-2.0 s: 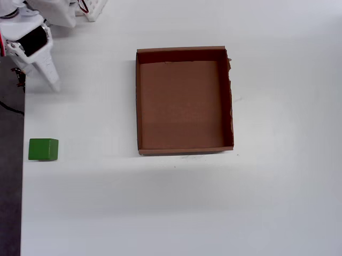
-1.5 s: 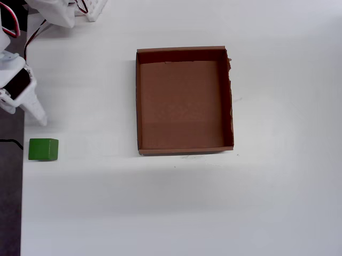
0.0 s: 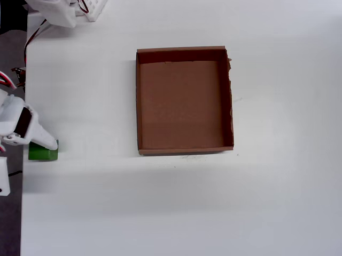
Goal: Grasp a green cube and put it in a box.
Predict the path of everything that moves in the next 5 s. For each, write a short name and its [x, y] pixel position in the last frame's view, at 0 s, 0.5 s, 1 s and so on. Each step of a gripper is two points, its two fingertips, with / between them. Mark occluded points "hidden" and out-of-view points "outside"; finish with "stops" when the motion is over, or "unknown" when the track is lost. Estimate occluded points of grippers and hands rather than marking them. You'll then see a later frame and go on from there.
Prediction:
white robot gripper: [56, 148]/[25, 141] [64, 152]/[29, 145] [62, 153]/[30, 147] [59, 152]/[31, 148] [58, 150]/[32, 147] [90, 134]/[65, 133] [131, 113]/[106, 116] [171, 93]/[147, 98] [188, 88]/[164, 94] [169, 85]/[144, 87] [129, 81]/[106, 75]

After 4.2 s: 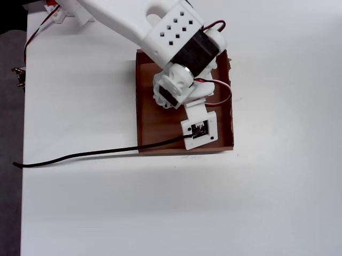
white robot gripper: [192, 87]/[168, 94] [153, 83]/[129, 82] [113, 79]/[90, 70] [81, 77]/[58, 62] [75, 84]/[55, 70] stops

